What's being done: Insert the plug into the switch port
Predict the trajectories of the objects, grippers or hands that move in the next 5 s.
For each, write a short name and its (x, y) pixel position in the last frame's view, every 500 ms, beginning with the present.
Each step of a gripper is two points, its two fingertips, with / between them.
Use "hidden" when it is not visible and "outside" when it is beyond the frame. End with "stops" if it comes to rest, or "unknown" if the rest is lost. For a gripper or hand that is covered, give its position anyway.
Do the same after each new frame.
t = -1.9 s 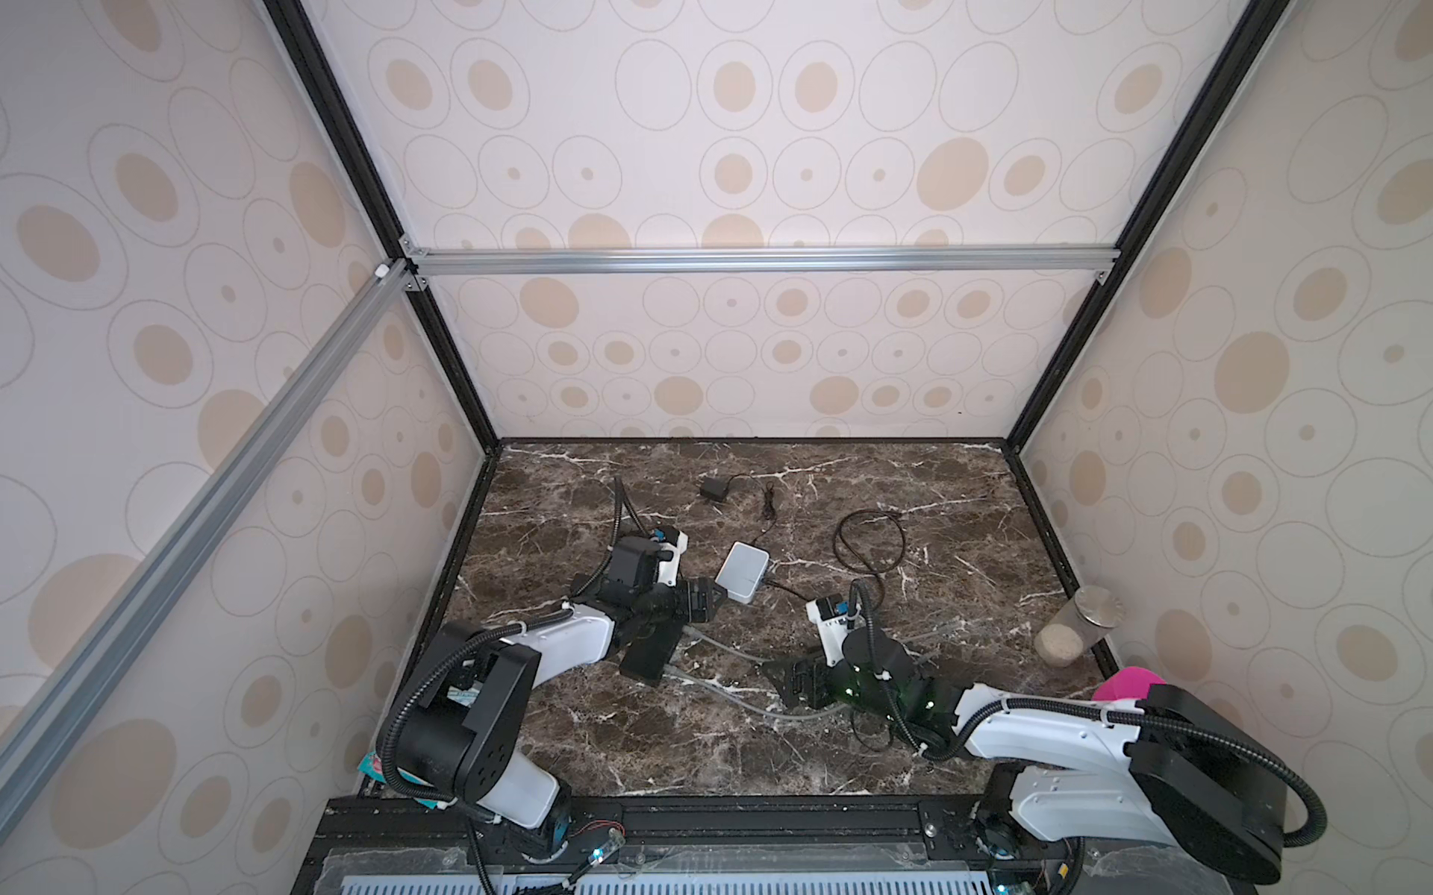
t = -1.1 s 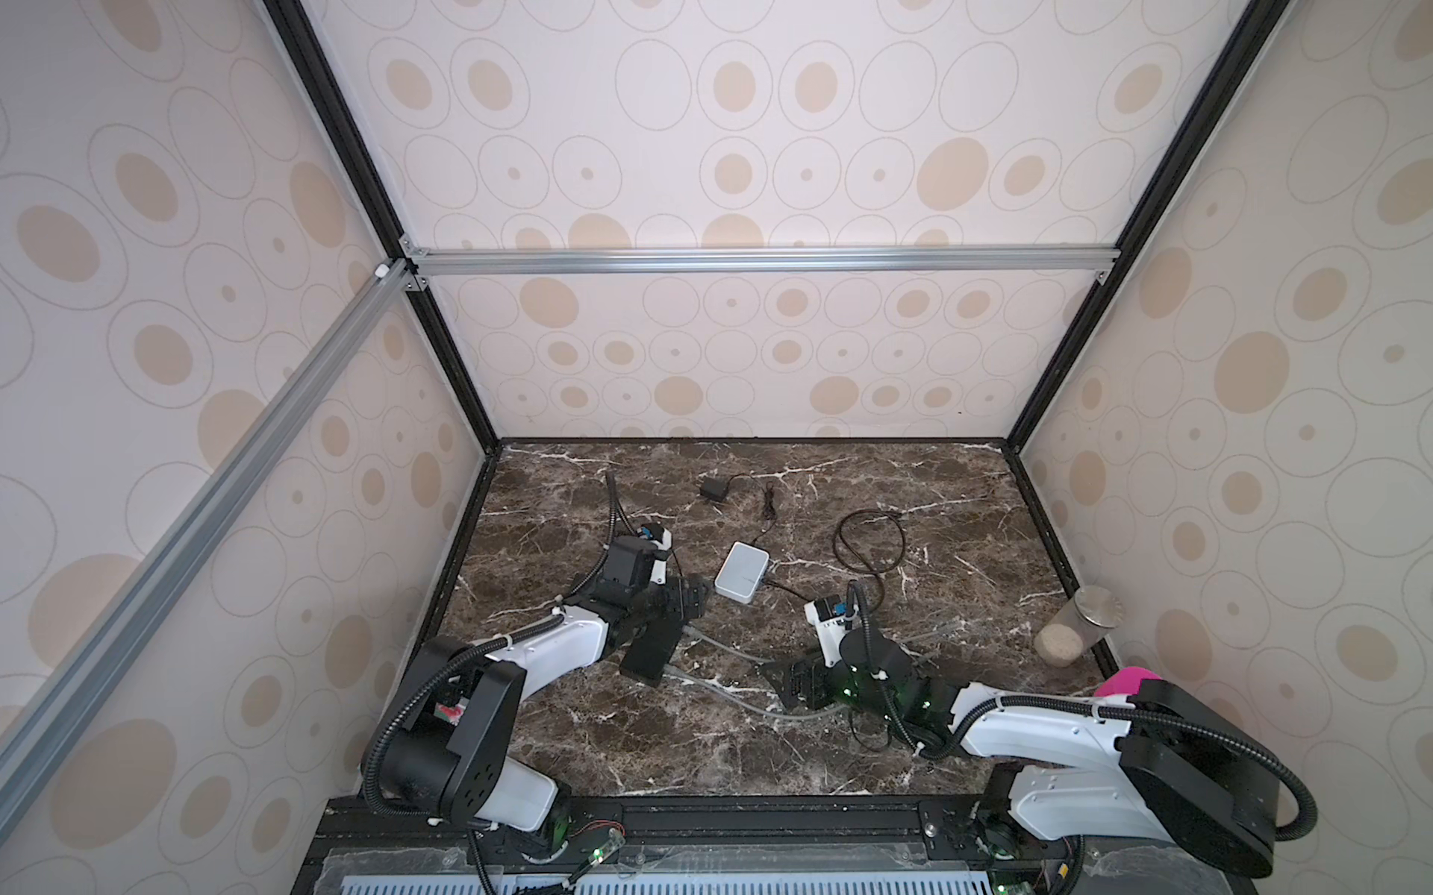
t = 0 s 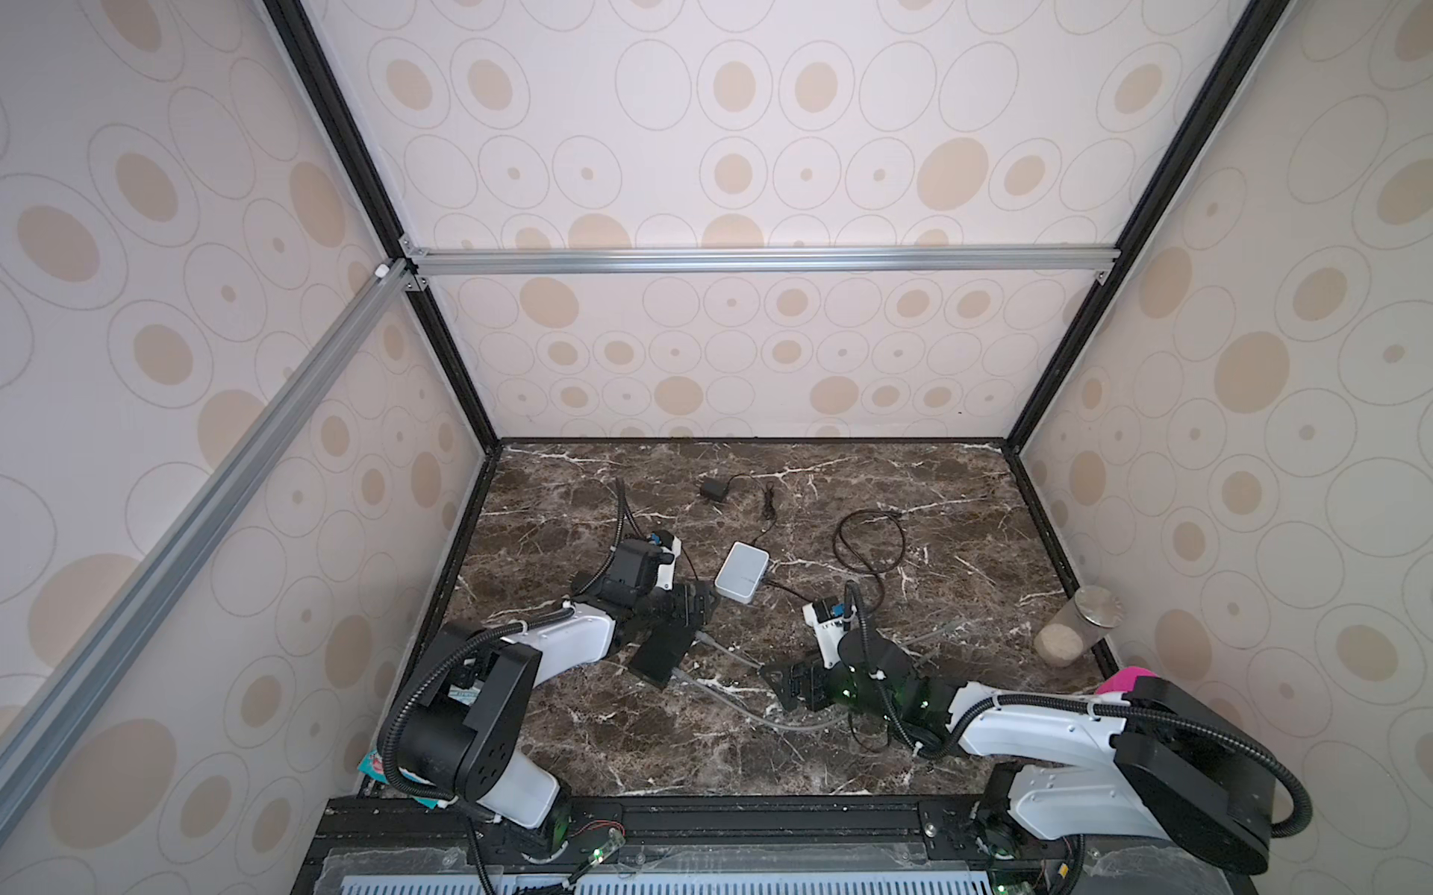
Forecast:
robot's left gripper: (673, 600)/(717, 598) (696, 568)/(738, 570) (731, 535)/(775, 541) (725, 553)/(769, 569) (731, 549)/(770, 565) (738, 547)/(773, 562) (746, 541)/(779, 555) (739, 544)/(775, 561) (745, 546)/(775, 561) stops
robot's right gripper: (764, 670)/(805, 655) (772, 663)/(813, 650) (841, 645)/(884, 646) stops

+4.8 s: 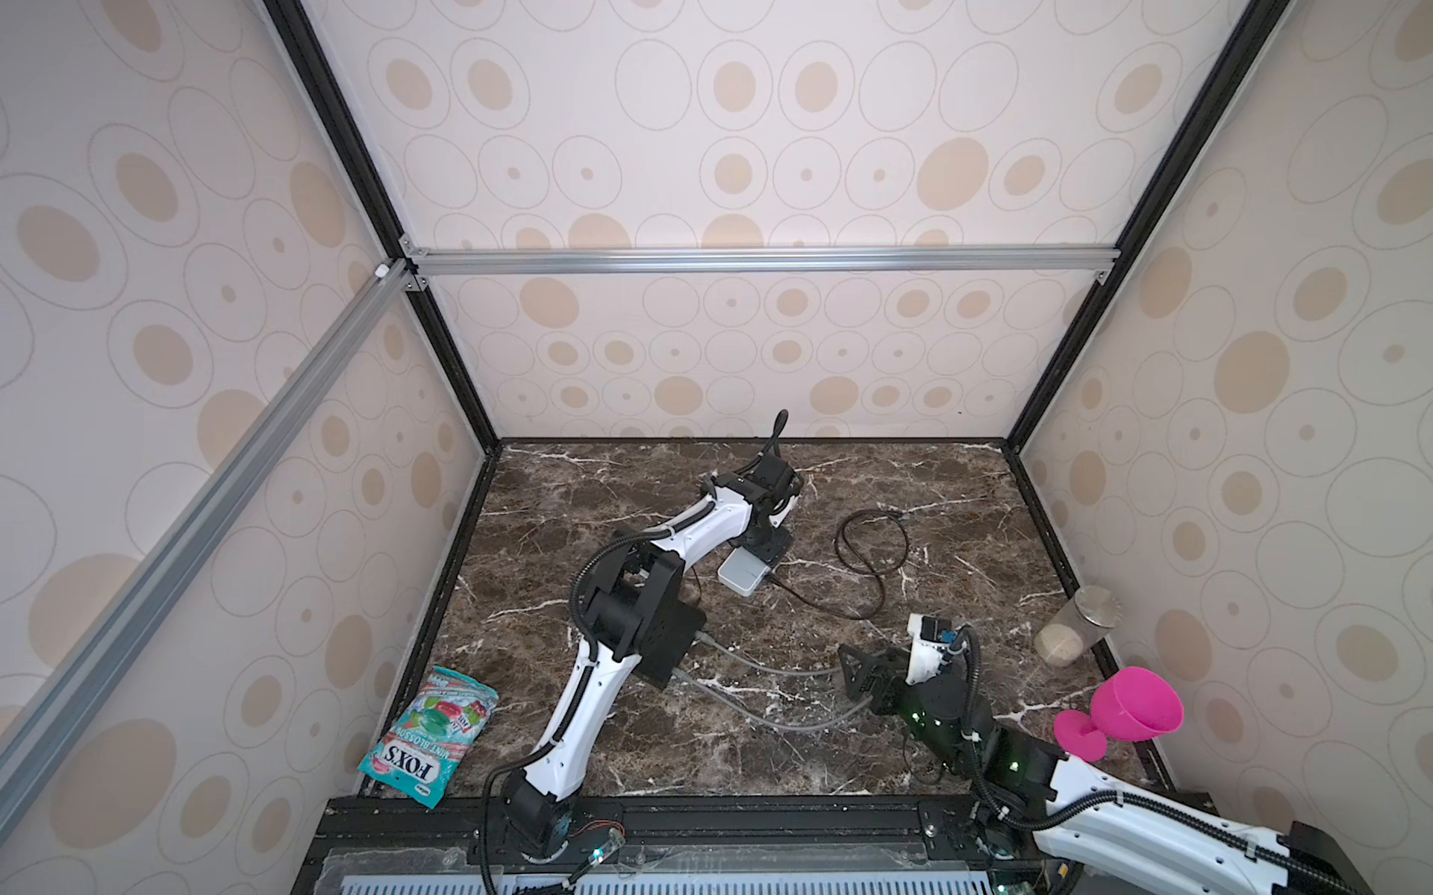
robot's left gripper: (751, 539)/(779, 557) (747, 531)/(787, 556) (709, 523)/(760, 541) (594, 586)/(652, 590) (579, 599)/(636, 595) (703, 536)/(744, 540) (724, 550)/(753, 549) (731, 558)/(751, 558) (731, 557)/(749, 557) stops
robot's right gripper: (842, 647)/(886, 650) (838, 651)/(884, 653) (823, 651)/(869, 652) (809, 653)/(855, 651) (804, 656)/(842, 651) (810, 557)/(815, 555) (785, 591)/(792, 587) (780, 590)/(789, 584) (776, 586)/(782, 582) stops

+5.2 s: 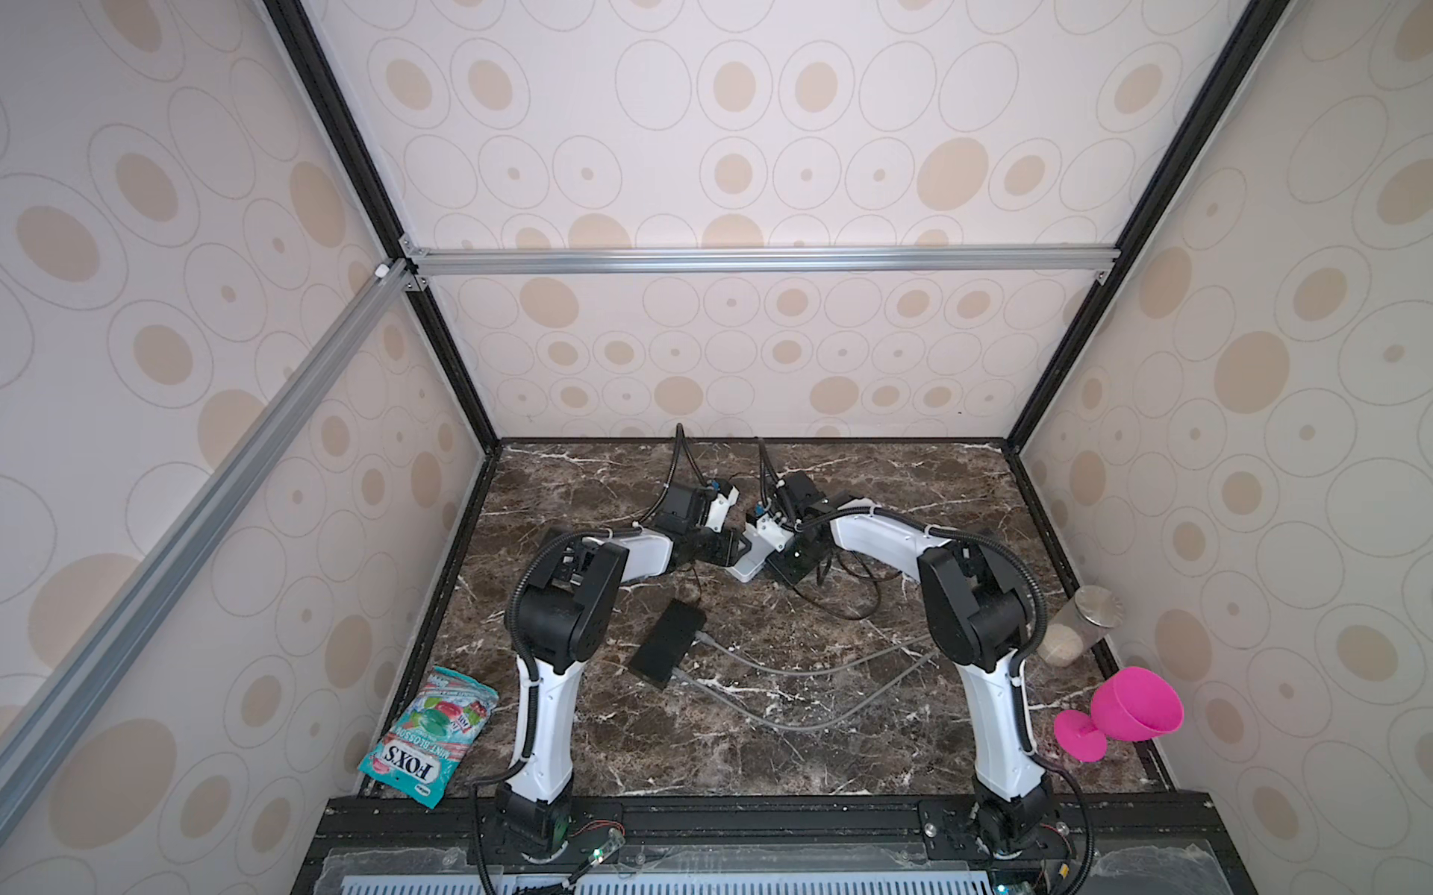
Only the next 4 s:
robot's left gripper: (737, 546)/(751, 549) (737, 545)/(751, 548) (737, 544)/(751, 547) (740, 546)/(755, 549) (715, 524)/(746, 527) (667, 543)/(713, 547) (574, 574)/(633, 575) (536, 574)/(601, 568) (536, 585)/(597, 576)
robot's right gripper: (772, 576)/(773, 575) (772, 574)/(773, 573) (772, 576)/(773, 575) (765, 572)/(771, 566) (783, 573)/(798, 561) (848, 572)/(891, 554) (890, 593)/(948, 574) (889, 585)/(943, 571) (903, 559)/(957, 555)

